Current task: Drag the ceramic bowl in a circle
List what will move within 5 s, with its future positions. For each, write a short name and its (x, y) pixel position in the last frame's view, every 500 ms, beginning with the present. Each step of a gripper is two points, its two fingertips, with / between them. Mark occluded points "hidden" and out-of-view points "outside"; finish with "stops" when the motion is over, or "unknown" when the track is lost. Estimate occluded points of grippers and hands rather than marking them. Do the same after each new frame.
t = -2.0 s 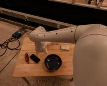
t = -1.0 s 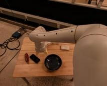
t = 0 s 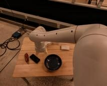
black ceramic bowl: (53, 63) (53, 63) (53, 63) (53, 63) (53, 63) (53, 63) (53, 63) (53, 63) (53, 63) (53, 62) (55, 60)
robot's right gripper: (38, 56)/(48, 55) (38, 56)/(48, 55) (38, 56)/(48, 55) (40, 56)/(50, 55) (45, 57)/(55, 57) (50, 61)/(60, 62) (55, 63)/(64, 66) (56, 64)/(65, 68) (58, 65)/(64, 68) (60, 65)/(62, 66) (63, 64)/(65, 65)

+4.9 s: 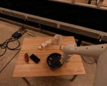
black ceramic bowl: (55, 61) (56, 58) (55, 57) (53, 59) (51, 62) (52, 62) (56, 60) (60, 58) (55, 54) (48, 53) (42, 56)
robot's right gripper: (63, 64)/(64, 65) (65, 61)/(66, 62) (60, 57)/(62, 58) (54, 57)/(56, 58) (54, 62)/(56, 62) (60, 65)/(62, 66) (66, 65)/(68, 66) (68, 61)/(69, 62) (63, 55)/(65, 56) (56, 54)/(57, 54) (50, 56)/(51, 56)

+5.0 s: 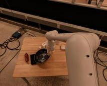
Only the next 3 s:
black ceramic bowl: (42, 56) (43, 62) (50, 65) (52, 62) (54, 60) stops
robot's right gripper: (50, 56)/(51, 56) (51, 62)/(53, 62) (58, 67)/(60, 68) (62, 65)/(64, 66) (59, 61)/(64, 64) (56, 60)/(66, 65) (55, 59)/(65, 64)

